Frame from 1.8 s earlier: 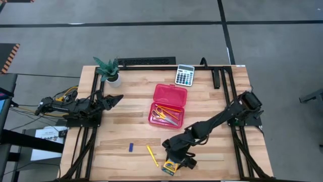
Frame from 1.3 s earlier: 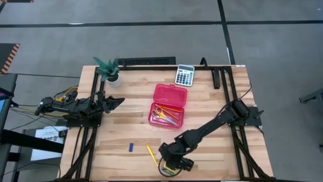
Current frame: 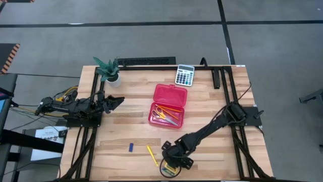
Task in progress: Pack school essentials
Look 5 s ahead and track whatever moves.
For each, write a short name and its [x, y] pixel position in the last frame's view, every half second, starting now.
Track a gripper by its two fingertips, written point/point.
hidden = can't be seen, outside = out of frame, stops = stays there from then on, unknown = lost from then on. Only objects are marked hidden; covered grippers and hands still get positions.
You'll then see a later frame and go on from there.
yellow crayon box: [172, 165] [173, 164] [174, 163] [174, 163] [170, 162] [167, 158] [163, 155] stops
robot's right gripper: [179, 164]/[169, 155] [177, 163]/[167, 155] [178, 163]/[167, 156] [182, 162]/[172, 155] [177, 159]/[167, 152] [174, 154]/[167, 149] [172, 154]/[167, 146] [169, 152]/[168, 149] [169, 156]/[170, 146] [168, 153]/[170, 144] [169, 150]/[170, 148]

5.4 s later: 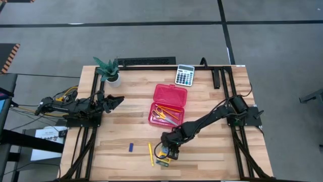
yellow crayon box: [165, 156] [161, 150] [164, 122] [170, 116] [174, 115] [175, 116] stops
robot's right gripper: [170, 149]/[170, 149] [167, 143]/[167, 143] [172, 120]/[172, 120] [179, 111]/[179, 111] [177, 109]/[177, 109] [179, 110]/[179, 109] [179, 110]/[179, 110] [178, 110]/[178, 110] [178, 110]/[178, 110] [178, 109]/[178, 109] [175, 110]/[175, 108]

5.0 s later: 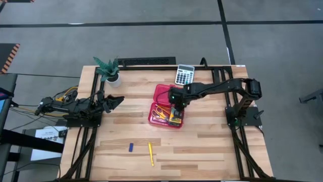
yellow marker: [151, 154] [151, 154] [151, 154] [151, 154] [151, 154] [151, 154] [153, 153] [160, 152] [168, 154] stops
robot's right gripper: [175, 110]/[175, 108] [159, 132]/[156, 125] [154, 147]/[148, 141] [151, 155]/[144, 152] [154, 155]/[147, 153] [155, 153]/[152, 151] [156, 152]/[155, 152] [154, 149]/[154, 149] [164, 152]/[162, 149] [167, 156]/[166, 148] [162, 162]/[161, 154]

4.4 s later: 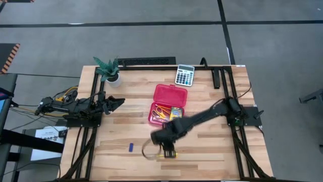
yellow marker: [167, 155] [167, 155] [168, 155] [169, 155] [171, 156] [173, 158] [174, 157] [174, 156] [171, 143] [167, 127] [163, 114]
robot's right gripper: [165, 150]/[165, 143] [161, 162]/[160, 154] [164, 159]/[164, 153] [165, 156]/[165, 155] [163, 151]/[163, 151] [172, 161]/[172, 155] [178, 161]/[178, 152] [179, 158]/[179, 153] [177, 155]/[177, 153] [172, 137]/[173, 135] [166, 114]/[167, 113]

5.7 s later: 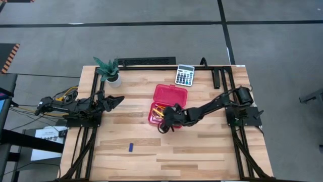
blue eraser: [131, 147] [131, 147] [131, 147] [131, 147] [131, 147] [131, 147] [136, 150] [137, 150] [137, 150] [137, 150] [141, 150]
robot's left gripper: [124, 97]/[124, 98] [124, 97]/[124, 98] [124, 97]/[124, 98] [127, 114]/[124, 117] [120, 134]/[121, 137] [126, 142]/[129, 143] [138, 148]/[140, 149] [151, 143]/[152, 144] [125, 147]/[125, 147] [132, 149]/[132, 149] [160, 149]/[160, 149]
robot's right gripper: [161, 116]/[162, 115] [162, 115]/[163, 113] [160, 116]/[163, 112] [146, 125]/[148, 118] [152, 132]/[153, 125] [154, 134]/[156, 128] [159, 140]/[161, 134] [167, 149]/[169, 143] [168, 147]/[170, 141] stops

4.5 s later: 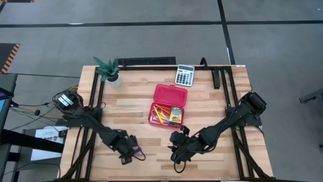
blue eraser: [137, 150] [141, 150] [145, 151] [147, 151] [147, 150] [149, 150] [149, 150] [149, 150] [150, 150] [152, 143] [153, 118]
robot's left gripper: [132, 149]/[132, 149] [160, 149]/[160, 149] [145, 144]/[145, 144] [143, 148]/[143, 148] [145, 154]/[145, 154] [150, 152]/[150, 152] [150, 152]/[150, 152] [150, 151]/[150, 151] [150, 151]/[150, 151] [145, 157]/[145, 160] [138, 145]/[139, 147]
robot's right gripper: [168, 148]/[170, 141] [169, 149]/[171, 143] [171, 151]/[174, 144] [171, 150]/[174, 144] [171, 151]/[174, 144] [172, 154]/[174, 147] [157, 152]/[159, 144] [147, 155]/[150, 147] [148, 151]/[148, 150] [150, 146]/[150, 145] [150, 114]/[150, 113]

